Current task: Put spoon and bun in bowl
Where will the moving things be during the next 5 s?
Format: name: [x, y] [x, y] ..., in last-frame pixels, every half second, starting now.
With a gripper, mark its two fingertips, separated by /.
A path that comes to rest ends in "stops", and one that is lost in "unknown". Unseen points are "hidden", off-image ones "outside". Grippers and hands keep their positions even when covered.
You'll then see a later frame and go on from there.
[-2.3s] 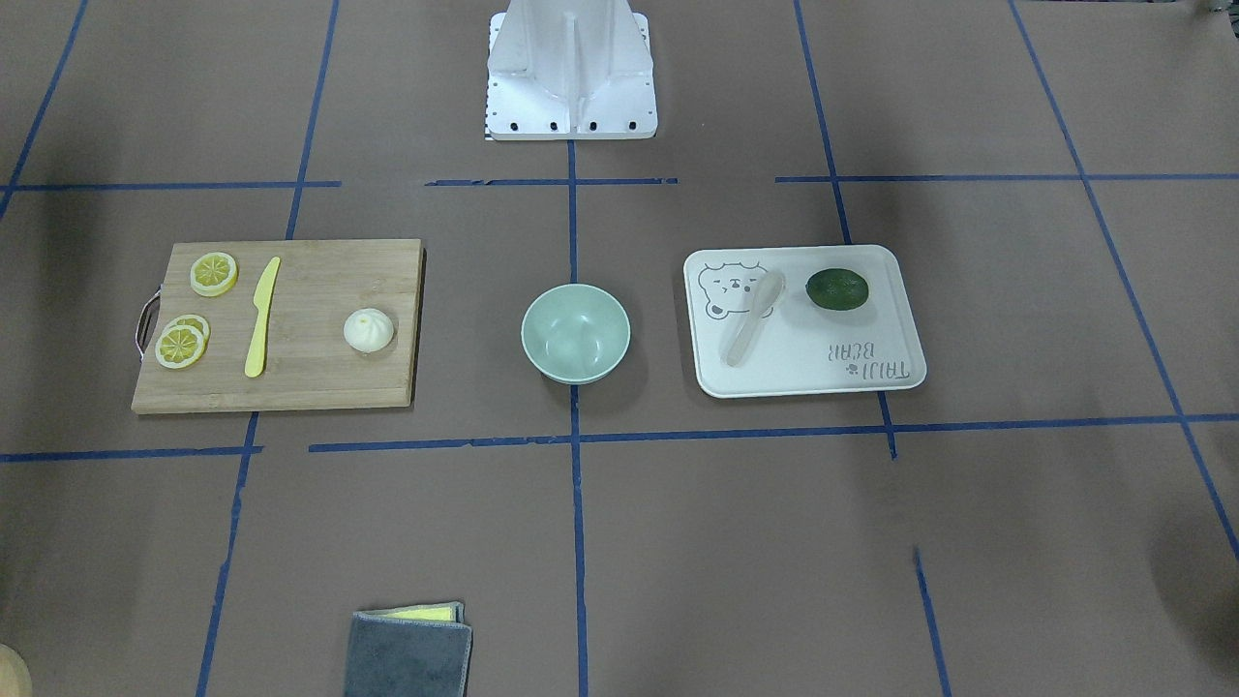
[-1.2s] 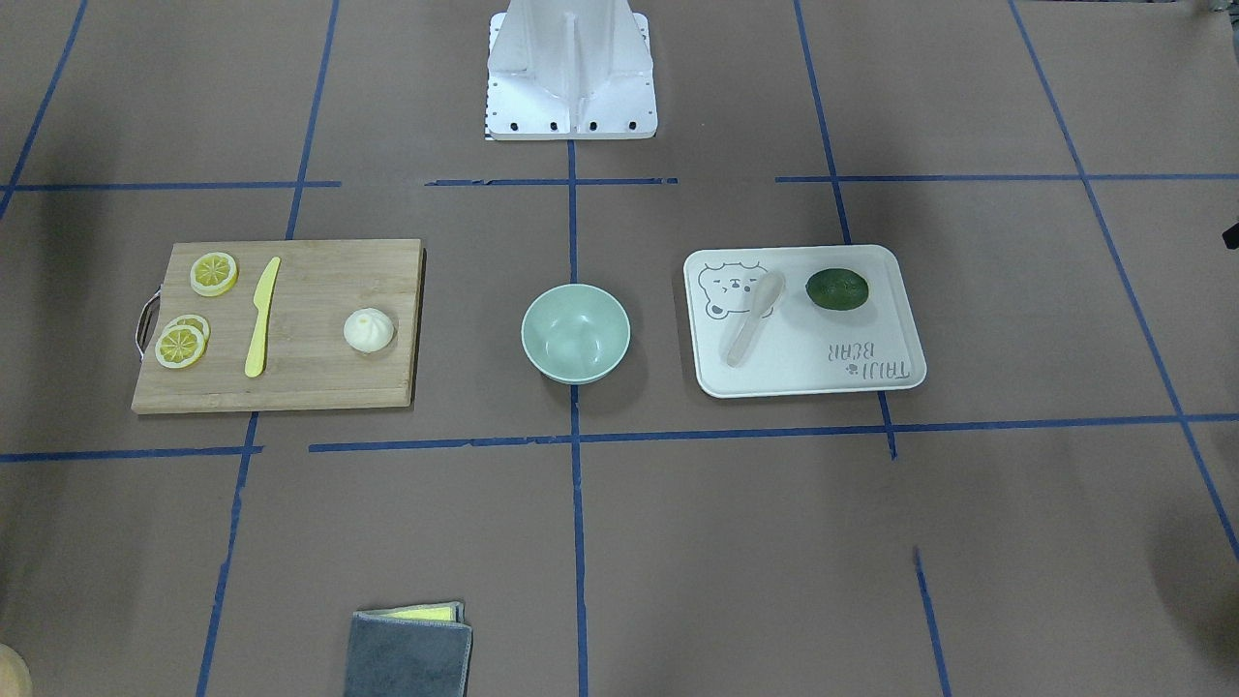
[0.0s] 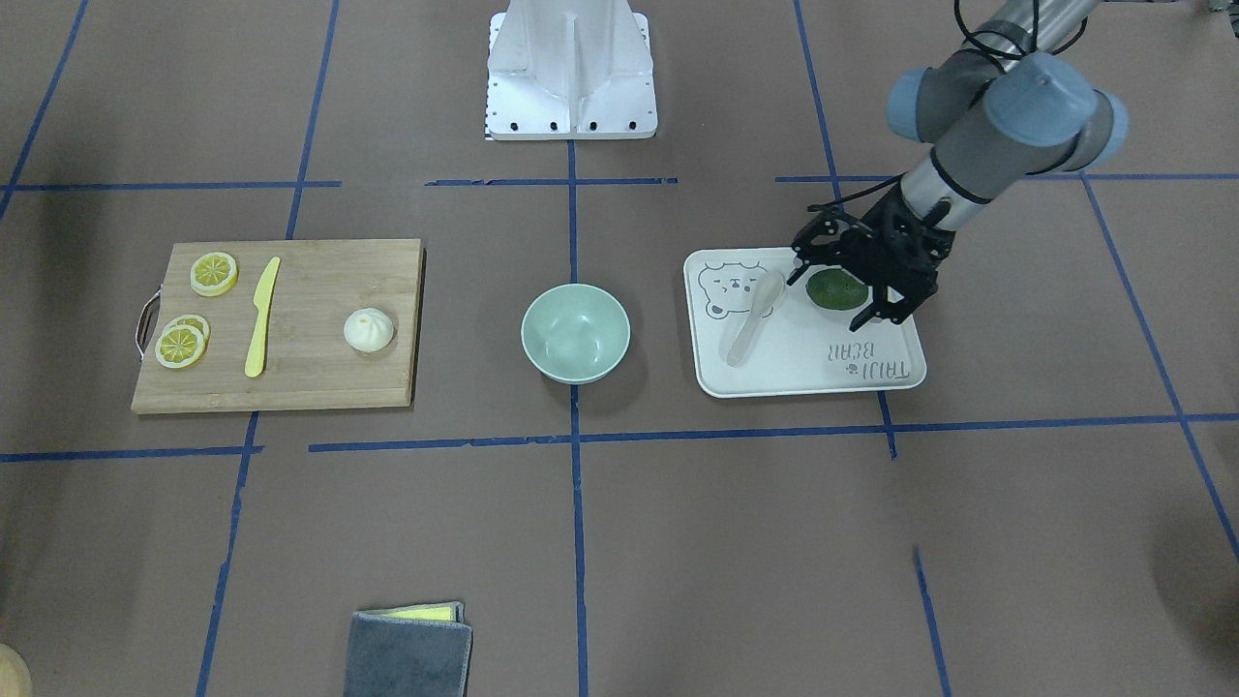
white spoon: [755, 316] [755, 316] [755, 316] [755, 316] [752, 322] [731, 328] [679, 336] [627, 343] [596, 350] [585, 358] [579, 362]
robot's left gripper: [854, 325]/[797, 282] [784, 328]/[728, 293] [773, 335]/[720, 300] [775, 342]/[727, 310] [767, 339]/[736, 319] [753, 326]/[743, 320] [726, 322]/[715, 316] [644, 328]/[632, 323] [593, 353]/[580, 349] [599, 350]/[568, 340] [657, 358]/[588, 338]

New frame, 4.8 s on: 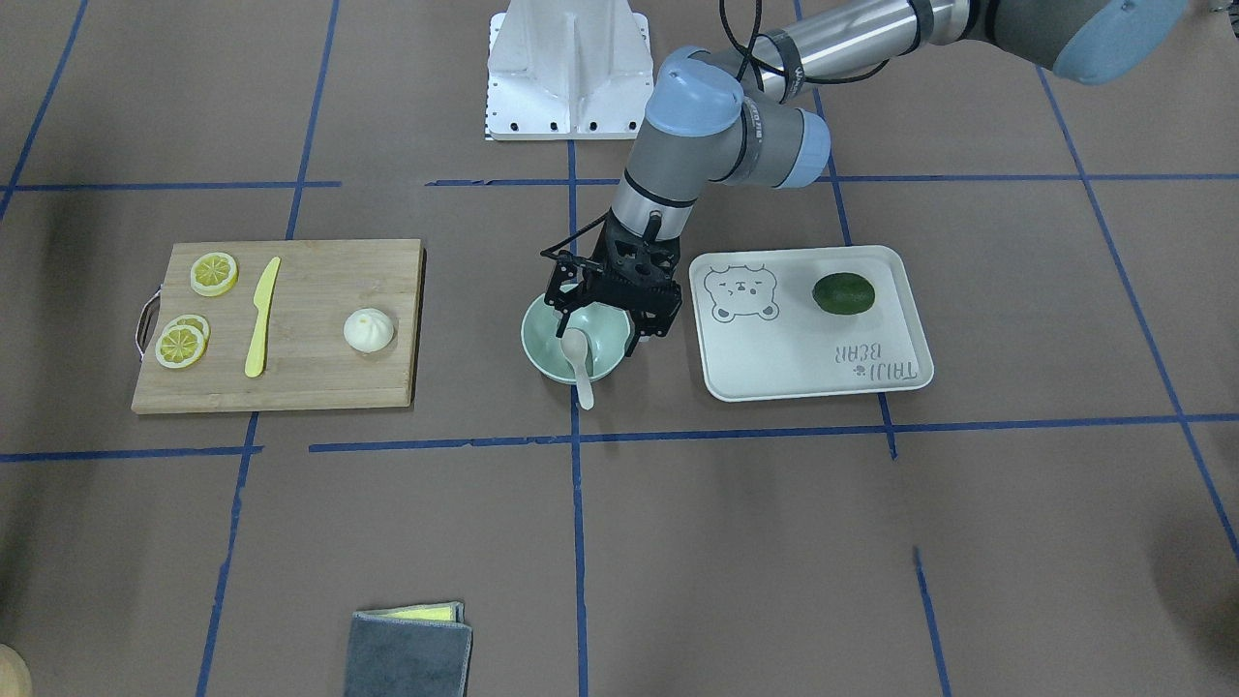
white bun: [368, 329] [368, 329] [368, 329] [368, 329] [368, 329] [368, 330] [374, 331] [423, 324] [539, 319] [584, 322] [589, 330]
robot's left gripper: [623, 353]/[564, 337] [720, 367]/[651, 344] [872, 362]/[799, 332] [905, 357]/[832, 326] [905, 356]/[832, 325] [908, 354]/[834, 323] [909, 354]/[835, 323] [918, 351]/[842, 320] [951, 337]/[874, 308] stops
robot's right gripper: outside [85, 308]/[16, 321] [304, 335]/[239, 337] [393, 325]/[328, 324] [401, 319]/[339, 317] [395, 324]/[349, 323] [373, 328]/[366, 327] [403, 312]/[396, 312] [546, 311]/[541, 311] [594, 309]/[587, 308] [606, 309]/[560, 304]

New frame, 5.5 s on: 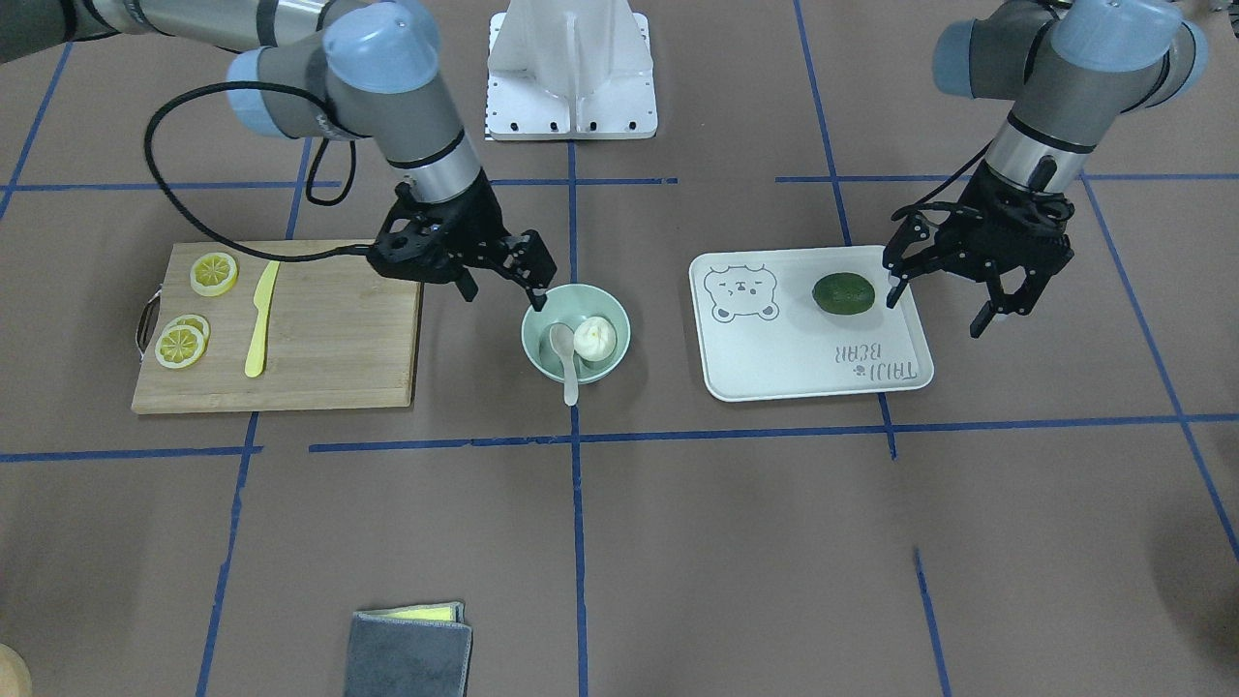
robot's left gripper: [969, 333]/[892, 306] [1092, 329]/[1011, 299] outside/[1220, 271] outside outside outside outside outside outside outside outside
robot's right gripper: [541, 309]/[477, 300] [323, 312]/[257, 303] [56, 312]/outside outside outside outside outside outside stops

